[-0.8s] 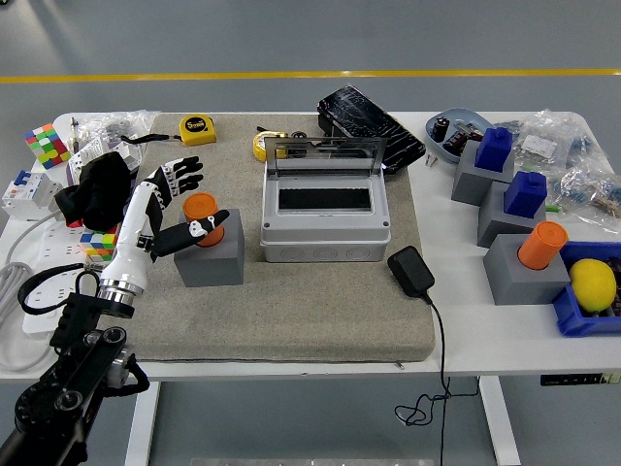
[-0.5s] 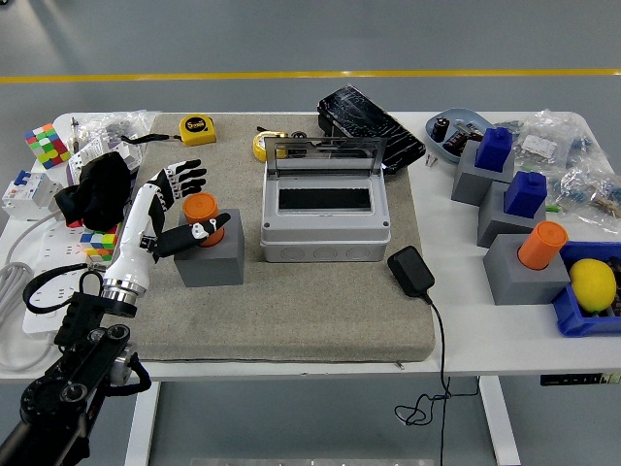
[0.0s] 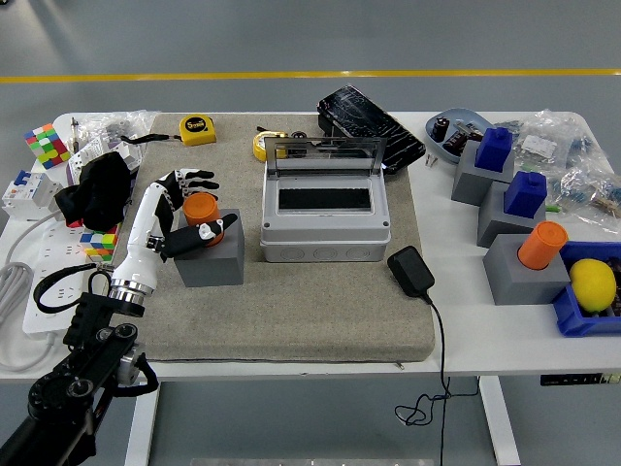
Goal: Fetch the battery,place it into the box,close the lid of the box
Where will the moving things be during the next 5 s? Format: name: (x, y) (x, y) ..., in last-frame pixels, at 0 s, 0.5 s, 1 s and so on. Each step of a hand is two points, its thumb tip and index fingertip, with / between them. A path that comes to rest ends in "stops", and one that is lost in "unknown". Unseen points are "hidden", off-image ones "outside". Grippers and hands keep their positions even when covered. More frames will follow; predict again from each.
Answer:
orange cylindrical battery: (204, 219) (200, 219) (202, 219) (210, 219) (265, 189) (318, 198) (309, 199) stops
black and white robot hand: (235, 217)/(213, 175) (237, 208)/(219, 185) (239, 199)/(226, 189) (245, 193)/(233, 193) (312, 183)/(298, 179) (363, 219)/(365, 189) (353, 220)/(355, 183) (344, 222)/(350, 171) (345, 227)/(365, 146) (333, 196)/(347, 115) (334, 196)/(338, 119)

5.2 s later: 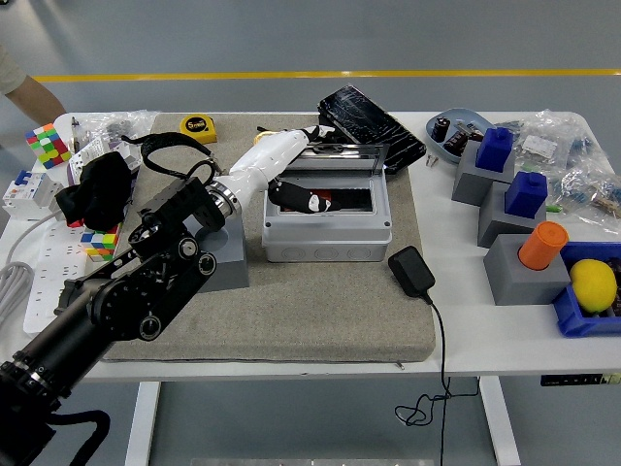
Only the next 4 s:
transparent hinged box lid: (327, 160) (329, 180) (328, 191) stops
black and white robot hand: (340, 206)/(340, 131) (364, 245)/(367, 173) (374, 239)/(372, 166) (326, 200)/(313, 136) (276, 172)/(255, 116) (252, 162)/(228, 108) (250, 164)/(226, 110) (247, 164)/(224, 111) (245, 166)/(221, 114)

